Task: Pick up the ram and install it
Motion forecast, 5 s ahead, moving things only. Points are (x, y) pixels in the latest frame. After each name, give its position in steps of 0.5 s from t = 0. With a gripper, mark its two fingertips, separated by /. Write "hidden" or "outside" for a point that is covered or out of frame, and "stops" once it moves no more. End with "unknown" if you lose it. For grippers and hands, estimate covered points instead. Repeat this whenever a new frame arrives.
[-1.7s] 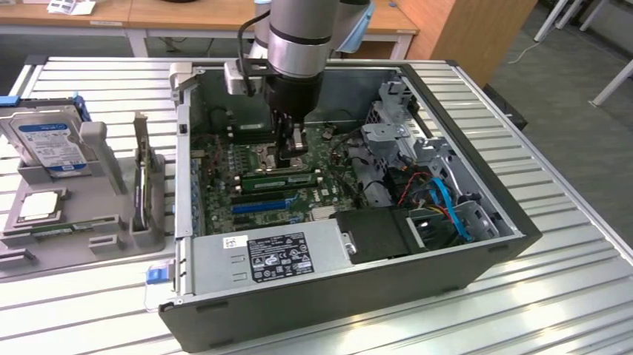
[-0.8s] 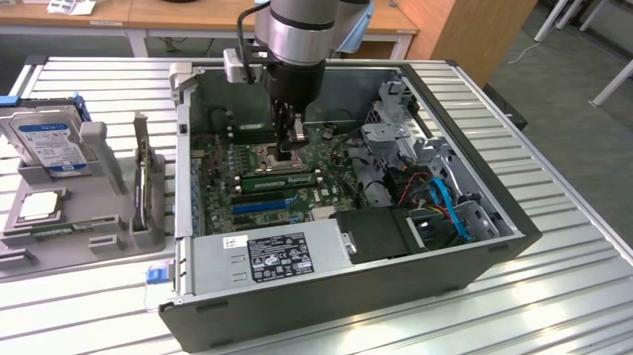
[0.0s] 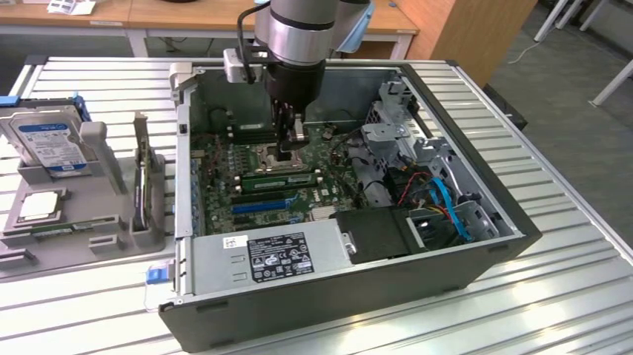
gripper: (282, 159)/(282, 160) (282, 159)/(282, 160) (284, 159)/(284, 159) (296, 158)/(296, 158) (308, 157)/(308, 158) (314, 157)/(314, 157) (314, 157)/(315, 157) (314, 160)/(314, 161) (313, 164)/(313, 164) (312, 168)/(312, 168) (311, 171)/(312, 171)

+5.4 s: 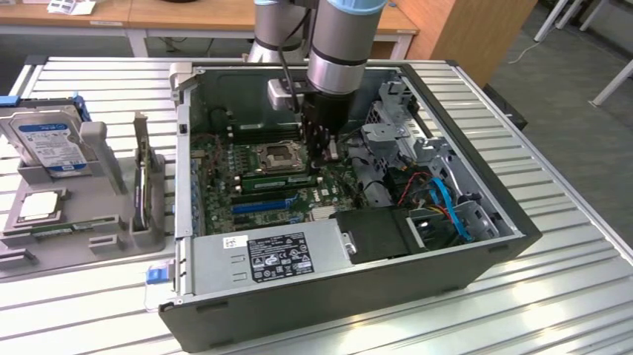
gripper: (311, 174)/(311, 174) (310, 177)/(310, 177) (310, 174)/(310, 175) (305, 171)/(305, 171) (293, 172)/(293, 172) (280, 173)/(280, 174) (267, 175)/(267, 175) (253, 176)/(253, 176) (251, 178)/(251, 178) stops

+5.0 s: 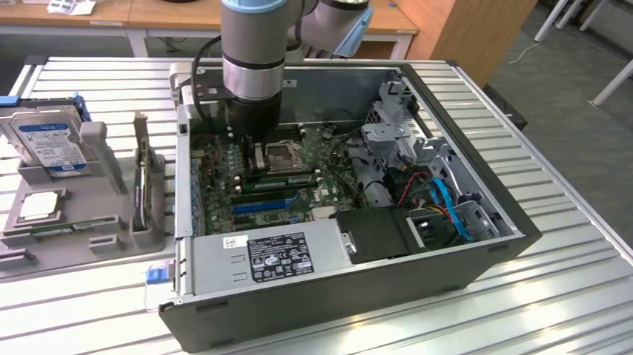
gripper: (251, 182)/(251, 182) (251, 183)/(251, 183) (251, 179)/(251, 179) (257, 175)/(257, 176) (269, 172)/(269, 172) (278, 167)/(278, 168) (280, 158)/(280, 158) (283, 148)/(283, 148) (292, 138)/(292, 139) (293, 134)/(293, 134) (293, 133)/(293, 133)

